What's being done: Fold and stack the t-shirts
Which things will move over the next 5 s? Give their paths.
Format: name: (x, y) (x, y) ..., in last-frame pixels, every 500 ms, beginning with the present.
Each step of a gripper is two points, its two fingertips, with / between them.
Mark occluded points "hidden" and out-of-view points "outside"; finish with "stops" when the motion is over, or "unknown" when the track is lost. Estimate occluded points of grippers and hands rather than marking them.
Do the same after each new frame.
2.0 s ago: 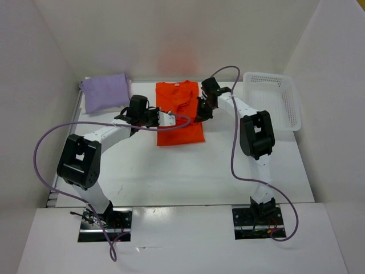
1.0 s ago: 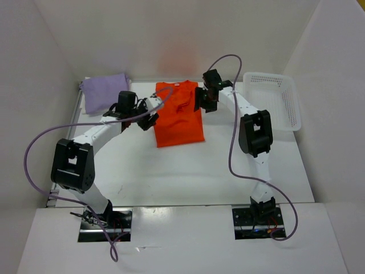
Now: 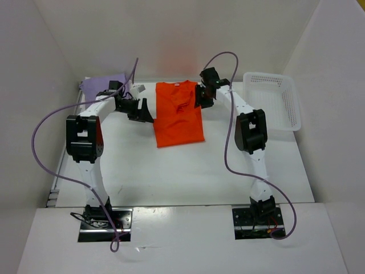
orange t-shirt: (179, 114) (179, 114) (179, 114) (179, 114) (181, 114) (181, 114) (181, 114) (181, 114) (181, 114) (181, 124) (180, 140)
robot's left gripper: (146, 121)/(153, 121) (149, 123)/(157, 123) (155, 123)/(159, 123) (159, 123)/(159, 123) (168, 113)/(168, 113) (161, 117)/(165, 118) (150, 112)/(160, 118) (152, 139)/(162, 142) (160, 143)/(162, 143) (160, 152)/(160, 152) (156, 160)/(156, 160)
robot's right gripper: (195, 108)/(200, 108) (191, 114)/(197, 114) (191, 115)/(193, 115) (193, 117)/(193, 117) (197, 110)/(197, 110) (199, 114)/(205, 115) (201, 121)/(212, 123) (202, 140)/(210, 142) (202, 141)/(205, 142) (204, 152)/(204, 152) (197, 174)/(197, 174)

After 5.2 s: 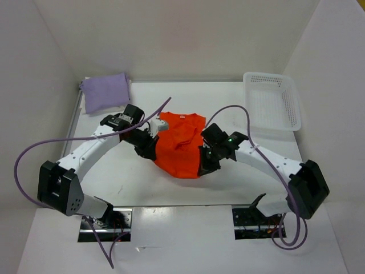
orange t-shirt: (180, 144) (181, 144) (182, 135) (184, 127) (185, 120) stops
robot's left gripper: (156, 159)/(156, 159) (157, 150)/(157, 150) (158, 127)/(158, 127) (161, 110)/(161, 110) (162, 98)/(162, 98) (157, 97)/(164, 100) (164, 94)/(172, 101) (161, 87)/(171, 96) (165, 98)/(174, 107) (168, 100)/(175, 107) (172, 106)/(173, 107)
robot's right gripper: (198, 175)/(198, 175) (200, 157)/(200, 157) (203, 139)/(203, 139) (206, 123)/(206, 123) (209, 111)/(209, 112) (202, 74)/(213, 79) (202, 95)/(218, 98) (199, 101)/(217, 103) (201, 114)/(216, 116) (206, 115)/(218, 118) (207, 116)/(210, 117)

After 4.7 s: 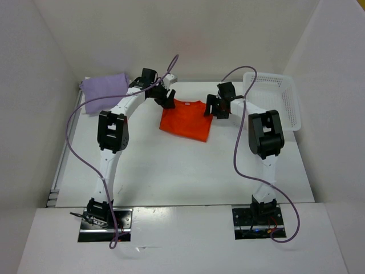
orange t-shirt: (186, 120) (186, 120) (185, 120) (183, 109) (182, 108) (181, 108) (182, 108) (176, 108) (157, 104) (147, 101) (126, 93)
robot's left gripper: (169, 101)/(175, 108) (173, 107)/(173, 107) (173, 104)/(173, 104) (165, 94)/(165, 94) (158, 94)/(163, 96) (153, 98)/(164, 103) (161, 113)/(167, 114) (163, 114)/(163, 114) (138, 96)/(138, 96) (129, 92)/(129, 92) (106, 83)/(106, 83)
robot's right gripper: (205, 115)/(216, 117) (208, 117)/(208, 117) (208, 112)/(208, 112) (201, 94)/(201, 94) (196, 98)/(202, 99) (198, 88)/(210, 89) (201, 82)/(213, 83) (205, 80)/(219, 81) (209, 85)/(222, 85) (211, 85)/(225, 86) (212, 86)/(226, 86)

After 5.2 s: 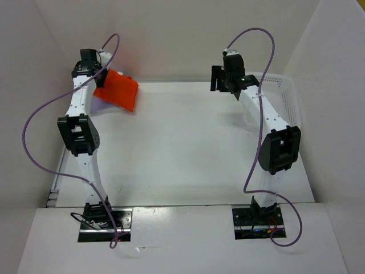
orange t-shirt: (116, 90) (106, 93) (103, 94) (102, 96) stops
robot's left gripper: (99, 84)/(99, 84) (81, 85)/(81, 85) (74, 90)/(91, 93) (70, 83)/(89, 85) (77, 127)/(96, 127) (66, 92)/(83, 92) (66, 80)/(80, 81) (64, 82)/(80, 83) (59, 72)/(76, 74) (76, 95)/(91, 97) (70, 89)/(87, 91)
robot's right gripper: (212, 86)/(226, 86) (213, 86)/(226, 86) (212, 84)/(226, 84) (215, 85)/(235, 85) (223, 101)/(243, 102) (221, 105)/(241, 105) (214, 109)/(233, 110) (215, 97)/(234, 98) (211, 102)/(230, 103) (210, 100)/(229, 101) (207, 100)/(226, 100)

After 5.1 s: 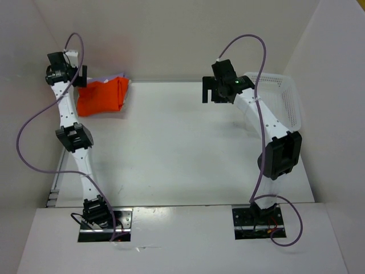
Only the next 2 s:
robot's left gripper: (67, 81)/(85, 83) (58, 46)/(81, 52) (92, 119)/(111, 123) (87, 137)/(108, 141) (87, 138)/(108, 141)
robot's right gripper: (206, 100)/(225, 100) (216, 97)/(237, 98) (223, 113)/(244, 113) (225, 118)/(246, 117) (225, 123)/(246, 123)

